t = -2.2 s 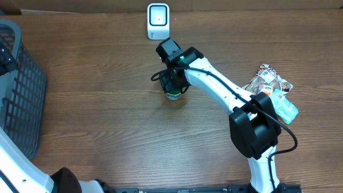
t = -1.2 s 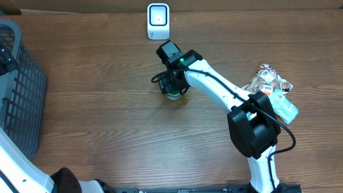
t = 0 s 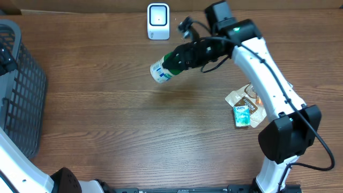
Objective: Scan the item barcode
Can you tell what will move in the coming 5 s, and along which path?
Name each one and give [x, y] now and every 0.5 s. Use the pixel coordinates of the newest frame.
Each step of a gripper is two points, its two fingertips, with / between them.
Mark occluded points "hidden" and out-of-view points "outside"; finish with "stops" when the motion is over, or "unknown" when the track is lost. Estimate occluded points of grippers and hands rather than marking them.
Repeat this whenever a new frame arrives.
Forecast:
white jar with green lid: [166, 67] [165, 60] [162, 61] hidden [158, 2] [158, 3] [160, 4] [170, 13] [196, 34] [221, 55] [238, 70]
robot's right gripper: [165, 68]/[173, 66] [170, 62]/[170, 59] [165, 65]/[170, 60] [156, 26]/[166, 12] [158, 11]/outside [164, 12]/outside [164, 12]/[165, 0] [157, 16]/[164, 3] [170, 67]/[181, 58] [204, 78]/[217, 73] [239, 66]/[254, 66]

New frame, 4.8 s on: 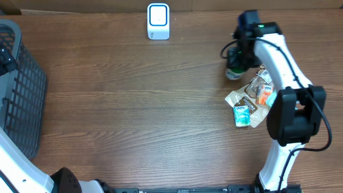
white jar with green lid: [236, 68] [242, 73] [245, 75] stops
robot's right gripper: [231, 66]/[245, 65] [234, 69]/[258, 70] [232, 43]/[260, 44] [222, 49]/[252, 46] [243, 63]/[279, 55] [261, 57]/[307, 45] [242, 90]/[279, 79] [228, 115]/[257, 104] [226, 118]/[253, 107] stops

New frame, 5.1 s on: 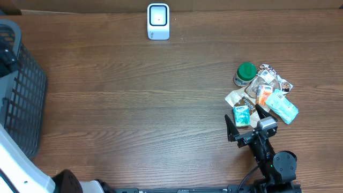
robot's left gripper: outside/[11, 55] [51, 98]/[87, 93] [73, 93]/[106, 92] [81, 106]/[112, 105] [88, 112]/[118, 112] stops

